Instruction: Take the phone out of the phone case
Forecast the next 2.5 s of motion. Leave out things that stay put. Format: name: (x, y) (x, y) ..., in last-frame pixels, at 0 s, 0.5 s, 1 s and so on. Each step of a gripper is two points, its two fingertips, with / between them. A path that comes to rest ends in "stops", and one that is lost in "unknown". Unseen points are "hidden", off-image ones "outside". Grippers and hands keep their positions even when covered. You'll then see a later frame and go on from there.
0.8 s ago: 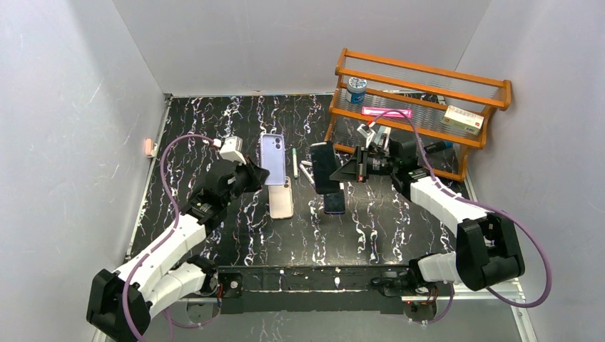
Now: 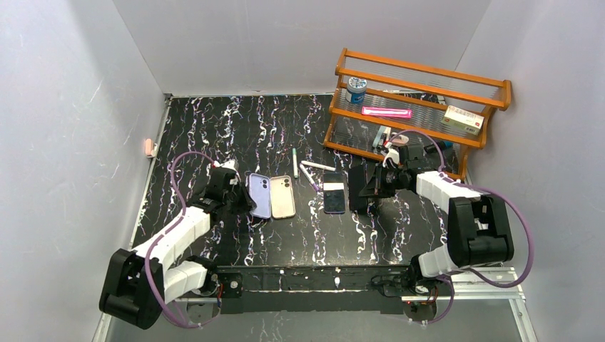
robot's left gripper: (255, 205)/(256, 204) (254, 212)/(260, 210) (246, 213)/(262, 206) (213, 179)/(239, 170) (160, 174)/(191, 161) (147, 182)/(176, 168)
robot's right gripper: (361, 195)/(362, 195) (355, 198)/(359, 200) (350, 195)/(366, 201) (366, 173)/(389, 177) (395, 156)/(423, 158) (409, 157)/(440, 160)

